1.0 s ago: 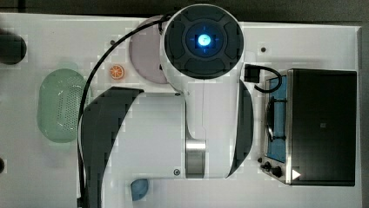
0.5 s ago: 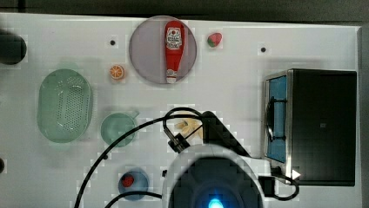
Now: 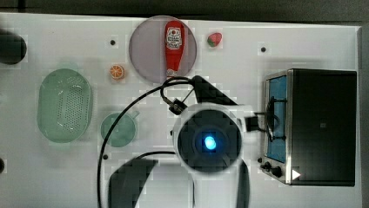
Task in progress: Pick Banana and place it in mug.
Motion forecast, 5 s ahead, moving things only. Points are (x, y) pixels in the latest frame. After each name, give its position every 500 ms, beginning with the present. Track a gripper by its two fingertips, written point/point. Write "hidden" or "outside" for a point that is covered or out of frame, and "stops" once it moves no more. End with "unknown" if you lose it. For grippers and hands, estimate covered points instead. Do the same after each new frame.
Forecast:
peeled yellow banana: hidden (190, 126) (190, 126) (189, 126) (189, 124) (194, 122) (191, 118) hidden hidden hidden hidden
gripper: (213, 133)/(185, 112) (210, 139)/(185, 130) (211, 127)/(187, 123) (203, 138)/(182, 136) (195, 130)/(184, 129) (204, 130)/(193, 128) (203, 122)/(189, 120) (152, 137)/(138, 133) (114, 143)/(101, 137) (114, 143)/(102, 137) (115, 135)/(99, 126)

